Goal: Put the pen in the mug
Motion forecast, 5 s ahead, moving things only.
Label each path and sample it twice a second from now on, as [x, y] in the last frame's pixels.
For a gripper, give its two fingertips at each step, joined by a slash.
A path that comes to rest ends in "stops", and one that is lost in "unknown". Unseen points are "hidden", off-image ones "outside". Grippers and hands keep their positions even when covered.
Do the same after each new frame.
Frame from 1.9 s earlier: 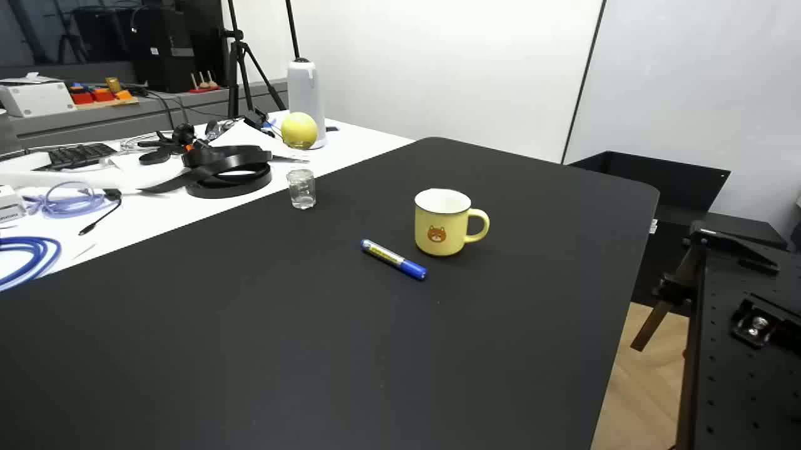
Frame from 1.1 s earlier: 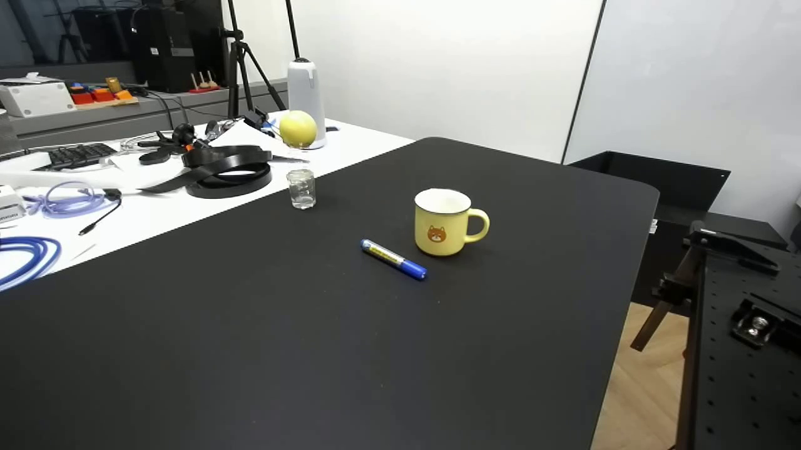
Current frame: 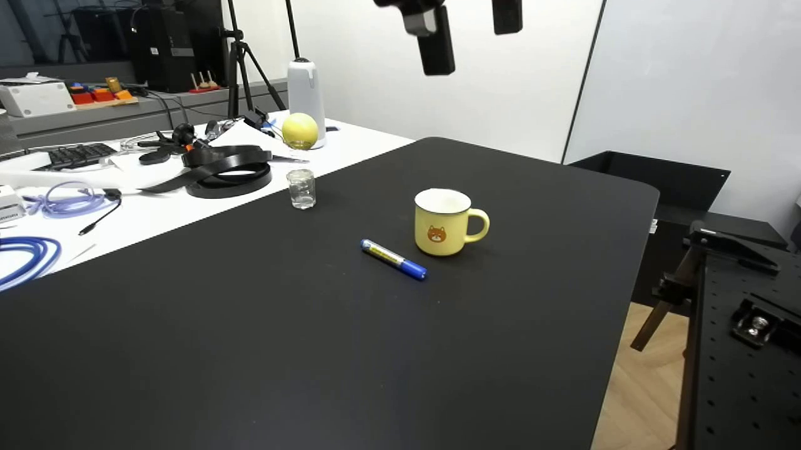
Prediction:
gripper: [502, 32]/[439, 68] [482, 56]/[429, 85] [468, 138]/[435, 161] [466, 162]/[432, 186] [453, 201]/[413, 231] [444, 223]/[405, 253] [441, 229]/[404, 260] [440, 244]/[403, 276] [421, 239]/[385, 270] [411, 241]/[380, 276] [413, 244]/[382, 280]

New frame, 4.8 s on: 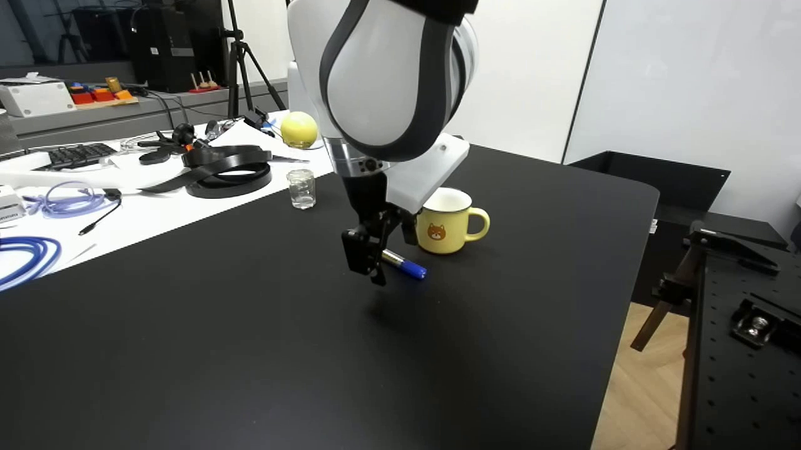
blue marker pen: [394, 259] [394, 259] [393, 254] [392, 249] [397, 222] [435, 165] [471, 152] [477, 163] [483, 175] [477, 184] [455, 207]
gripper: [410, 245]/[380, 281] [422, 251]/[391, 284] [418, 264]/[401, 279] [407, 256]/[398, 262] [413, 230]/[405, 237] [455, 164]/[448, 169] [495, 152]/[487, 155] [522, 169]/[513, 172] [511, 178]/[503, 181] [496, 185]/[489, 188] [477, 186]/[465, 190]

